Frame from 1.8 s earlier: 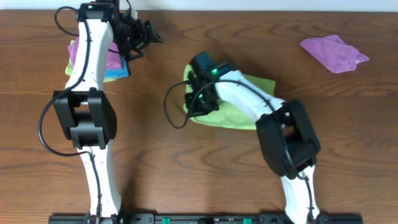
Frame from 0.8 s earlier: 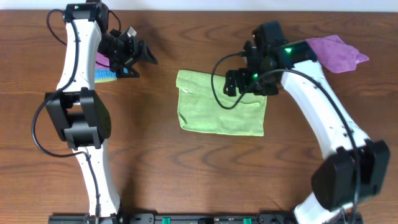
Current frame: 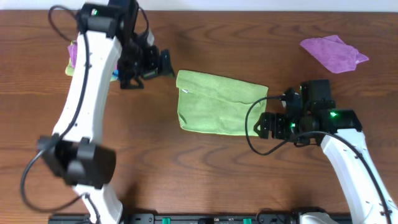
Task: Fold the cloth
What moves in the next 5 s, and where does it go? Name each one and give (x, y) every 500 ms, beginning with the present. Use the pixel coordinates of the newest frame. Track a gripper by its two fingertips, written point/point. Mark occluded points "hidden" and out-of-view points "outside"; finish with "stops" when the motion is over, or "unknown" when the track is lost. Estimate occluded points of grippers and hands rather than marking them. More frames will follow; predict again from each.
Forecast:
light green cloth: (221, 104) (221, 104) (221, 104) (221, 104) (221, 104) (223, 108) (224, 113) (225, 81) (224, 48) (219, 47) (219, 63)
robot's left gripper: (144, 88)/(173, 79) (167, 122)/(191, 110) (174, 123)/(194, 108) (181, 123)/(199, 108) (192, 120)/(192, 119) (194, 120)/(194, 120) (192, 127)/(192, 127) (192, 79)/(193, 78) (189, 27)/(189, 27) (184, 27)/(184, 26) (183, 67)/(183, 67)
robot's right gripper: (255, 128)/(282, 132) (255, 140)/(277, 149) (254, 130)/(273, 144) (248, 119)/(264, 134) (246, 123)/(256, 131) (253, 129)/(253, 129) (255, 134)/(255, 134) (261, 78)/(261, 78) (260, 28)/(260, 28) (253, 37)/(253, 37) (253, 70)/(253, 70)

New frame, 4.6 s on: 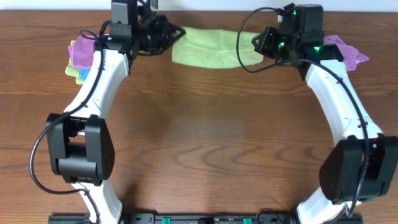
light green cloth: (218, 48) (219, 66) (221, 85) (223, 103) (223, 103) (223, 102) (222, 94) (222, 92) stops
robot's left gripper: (184, 34)/(184, 34) (183, 74)/(183, 74) (186, 95)/(186, 95) (190, 120)/(190, 120) (194, 136)/(194, 136) (194, 106)/(194, 106) (189, 83)/(189, 83) (188, 80)/(188, 80) (188, 83)/(188, 83) (185, 85)/(189, 82) (170, 87)/(179, 80)
robot's right gripper: (253, 42)/(253, 42) (251, 76)/(251, 76) (252, 95)/(252, 95) (255, 127)/(255, 127) (253, 135)/(253, 135) (254, 111)/(254, 111) (254, 93)/(254, 93) (255, 86)/(255, 86) (253, 85)/(253, 85) (249, 85)/(258, 88) (245, 88)/(267, 97)

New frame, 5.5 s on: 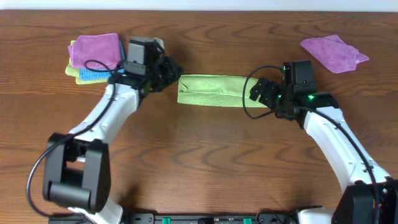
light green cloth: (222, 91) (222, 91) (222, 91) (222, 91) (220, 91) (216, 91) (208, 90) (201, 89) (198, 88) (195, 89) (192, 90)
robot's left gripper: (182, 70)/(183, 69) (191, 82)/(191, 82) (192, 91)/(193, 91) (192, 92)/(193, 92) (192, 92)/(192, 92) (189, 93)/(189, 92) (188, 93)/(188, 93) (187, 92)/(187, 92) (173, 77)/(174, 77) (165, 76)/(165, 76) (149, 74)/(150, 73)
robot's right gripper: (252, 90)/(276, 105) (251, 91)/(273, 108) (248, 95)/(268, 113) (253, 94)/(267, 107) (259, 91)/(261, 94) (247, 85)/(247, 85) (218, 80)/(218, 80) (207, 84)/(207, 84) (201, 79)/(201, 79) (196, 81)/(196, 81) (182, 84)/(182, 84)

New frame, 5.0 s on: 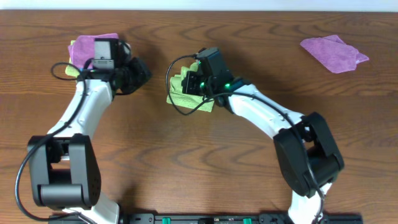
light green cloth: (192, 90) (189, 91) (190, 91) (192, 91) (193, 91) (194, 91) (194, 91) (194, 91) (192, 85) (186, 69) (179, 54)
robot's left gripper: (149, 74)/(150, 73) (138, 72)/(138, 71) (138, 72)/(138, 71) (138, 72)/(138, 72) (126, 77)/(144, 60) (136, 90)/(153, 71) (161, 108)/(177, 91) (174, 112)/(187, 94) (178, 105)/(189, 85) (183, 98)/(183, 97) (186, 78)/(186, 78)
robot's right gripper: (182, 84)/(182, 84) (175, 90)/(175, 90) (164, 88)/(182, 91) (157, 76)/(180, 80) (209, 74)/(237, 71) (247, 124)/(278, 115) (265, 144)/(297, 142) stops

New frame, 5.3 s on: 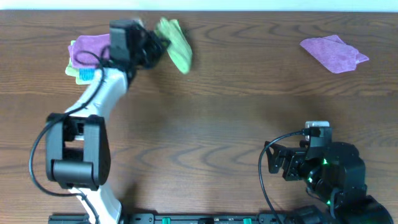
light green cloth: (175, 45) (126, 22) (109, 26) (104, 34) (106, 41) (99, 46) (99, 48) stops
robot's left gripper: (168, 41)/(168, 41) (115, 15)/(115, 15) (91, 21)/(91, 20) (97, 34)/(98, 34) (95, 43)/(96, 43) (85, 59)/(90, 46) (72, 71)/(81, 46) (80, 53)/(99, 32) (100, 59)/(126, 46) (132, 61)/(161, 60) (93, 108)/(126, 103)

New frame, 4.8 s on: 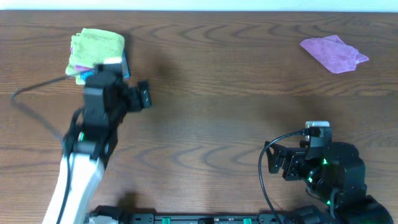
robot's left gripper: (113, 85)/(144, 83) (88, 136)/(120, 130) (93, 152)/(124, 146) (97, 155)/(128, 153) stops
robot's right gripper: (266, 143)/(298, 143) (266, 143)/(298, 143) (266, 143)/(298, 143) (266, 143)/(298, 143) (266, 143)/(298, 143) (266, 143)/(298, 143) (267, 142)/(299, 142) (271, 149)/(303, 143) (277, 154)/(310, 149) (282, 153)/(315, 154) (283, 153)/(316, 155)

